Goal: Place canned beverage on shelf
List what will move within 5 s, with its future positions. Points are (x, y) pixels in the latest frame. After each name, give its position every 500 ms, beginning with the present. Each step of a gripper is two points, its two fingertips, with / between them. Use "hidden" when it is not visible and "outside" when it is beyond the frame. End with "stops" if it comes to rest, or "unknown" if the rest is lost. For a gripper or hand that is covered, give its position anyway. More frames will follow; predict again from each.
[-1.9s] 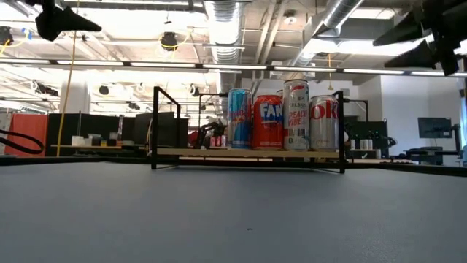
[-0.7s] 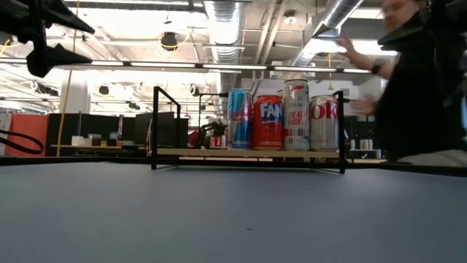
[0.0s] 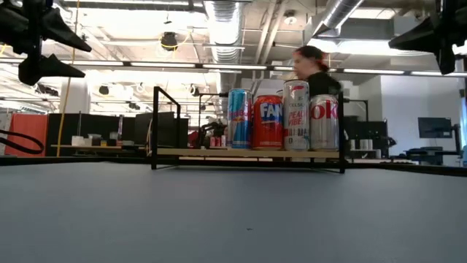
robot's left gripper: (88, 70)/(91, 46) (88, 86)/(93, 62) (95, 10)/outside (92, 7)/outside outside outside outside outside outside (78, 5)/outside (73, 4)/outside
robot's right gripper: (389, 43)/(389, 43) (391, 64)/(391, 64) (390, 69)/(390, 69) (392, 62)/(392, 62) (389, 45)/(389, 45) (389, 43)/(389, 43) (384, 68)/(384, 68) (379, 71)/(379, 71) (385, 37)/(385, 37) (376, 57)/(373, 61) (374, 60)/(372, 64)

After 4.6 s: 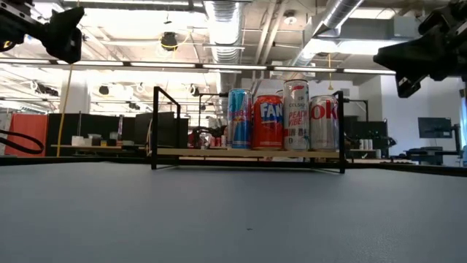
robot's left gripper: (79, 9)/outside (81, 7)/outside (102, 18)/outside (119, 53)/(96, 26) (110, 63)/(78, 35) (103, 67)/(65, 37) (99, 86)/(65, 54) stops

